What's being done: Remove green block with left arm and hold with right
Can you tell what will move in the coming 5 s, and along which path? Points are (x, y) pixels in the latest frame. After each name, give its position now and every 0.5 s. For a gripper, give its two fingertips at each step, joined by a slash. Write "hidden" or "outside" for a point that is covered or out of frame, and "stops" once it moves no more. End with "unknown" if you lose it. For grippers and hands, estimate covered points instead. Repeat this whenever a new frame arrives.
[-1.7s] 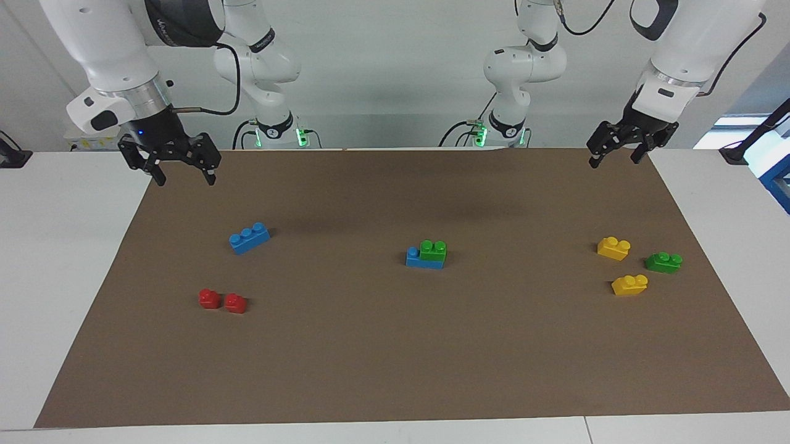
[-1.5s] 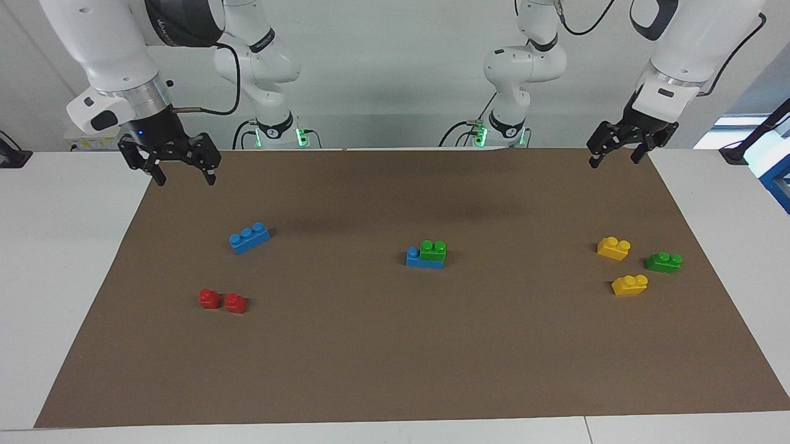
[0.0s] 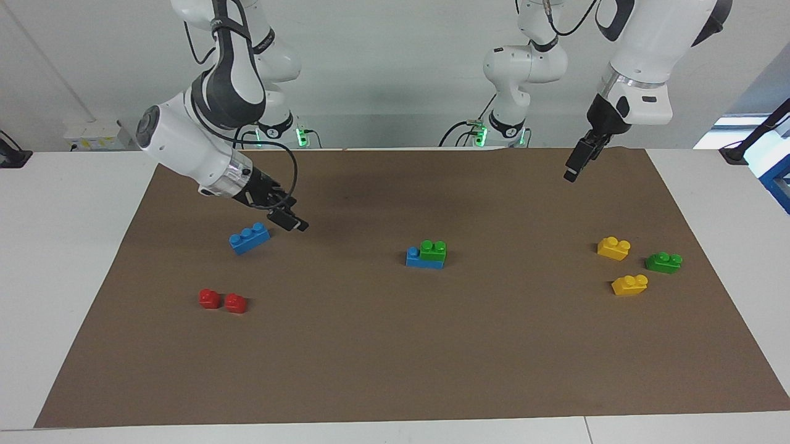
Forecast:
robot's left gripper: (571, 178)/(591, 158) (570, 179)/(589, 158) (570, 179)/(589, 158) (567, 181)/(582, 159) (566, 181)/(581, 159) (566, 181)/(581, 159) (564, 183)/(574, 159) (564, 183)/(574, 159) (562, 185)/(569, 160) stops
robot's right gripper: (295, 205)/(306, 227) (336, 213)/(335, 244) (362, 220)/(359, 250) (376, 221)/(377, 250) (385, 229)/(386, 257) (399, 232)/(399, 259) (410, 235)/(410, 262) (412, 239)/(412, 266) (414, 241)/(414, 268) (414, 242)/(414, 268) (417, 250)/(418, 262)

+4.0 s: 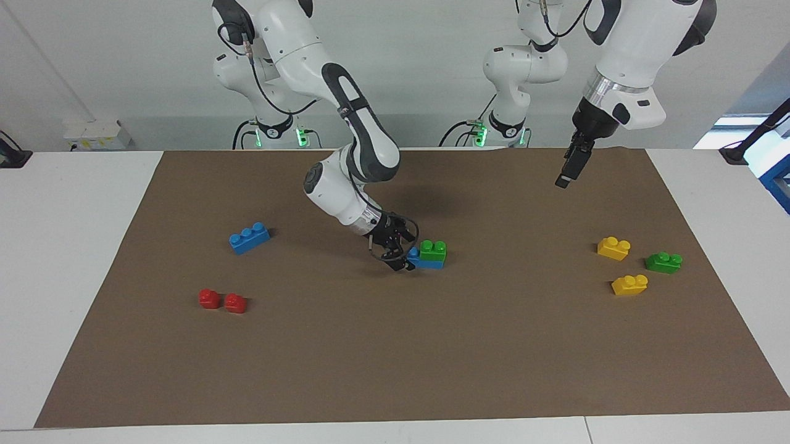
robot's left gripper: (562, 185)/(569, 160) (561, 185)/(568, 160) (561, 185)/(568, 160) (560, 186)/(563, 160) (513, 188)/(508, 161) (520, 188)/(513, 161) (518, 191)/(507, 163) (485, 206)/(474, 180) (463, 224)/(453, 199) (459, 236)/(448, 212) (448, 243)/(438, 220)

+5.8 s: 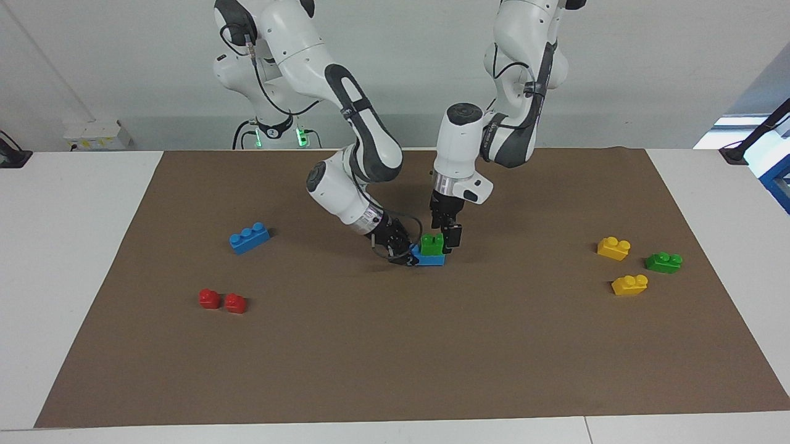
green block: (433, 245) (433, 247) (432, 246) (433, 242) (463, 223) (519, 221) (561, 227) (580, 245) (585, 266) (588, 276) (590, 281)
long blue block: (426, 257) (426, 257) (425, 257) (425, 257) (416, 258) (356, 261) (298, 258) (274, 257) (274, 259) stops
robot's left gripper: (447, 253)/(436, 230) (442, 258)/(435, 240) (438, 253)/(434, 244) (442, 248)/(438, 239) (469, 229)/(465, 220) (530, 229)/(529, 219) (569, 233)/(573, 223) (585, 255)/(588, 245) (591, 275)/(595, 265) (594, 286)/(597, 277) (596, 289)/(598, 280)
robot's right gripper: (417, 253)/(417, 263) (416, 253)/(417, 263) (416, 254)/(416, 264) (415, 254)/(416, 264) (409, 256)/(410, 265) (343, 262)/(345, 272) (284, 259)/(285, 269) (263, 259)/(264, 268) (265, 263)/(267, 272) (266, 263)/(267, 274) (255, 255)/(259, 279)

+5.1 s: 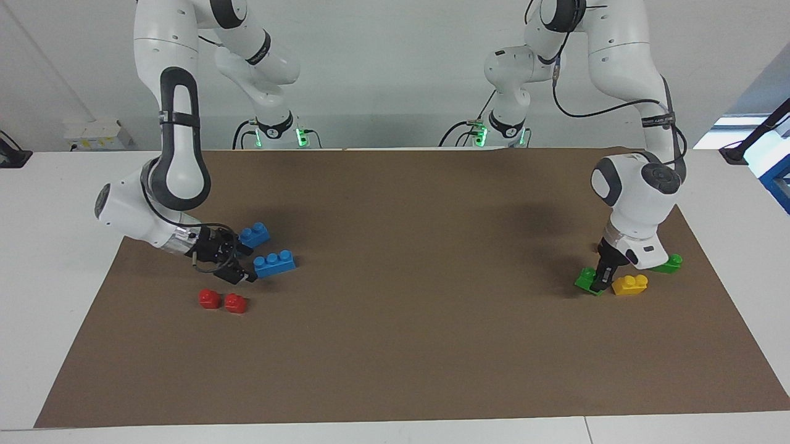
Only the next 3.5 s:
robot's left gripper: (596, 289)/(598, 280) (597, 294)/(604, 269) (611, 274)/(627, 252) (625, 227)/(657, 214) (616, 162)/(656, 154) (609, 163)/(650, 156) (604, 164)/(642, 159) (598, 167)/(636, 162)
robot's right gripper: (253, 255)/(256, 279) (227, 252)/(232, 276) (194, 239)/(206, 260) (178, 218)/(208, 229) (169, 208)/(211, 211) (169, 203)/(211, 206) stops

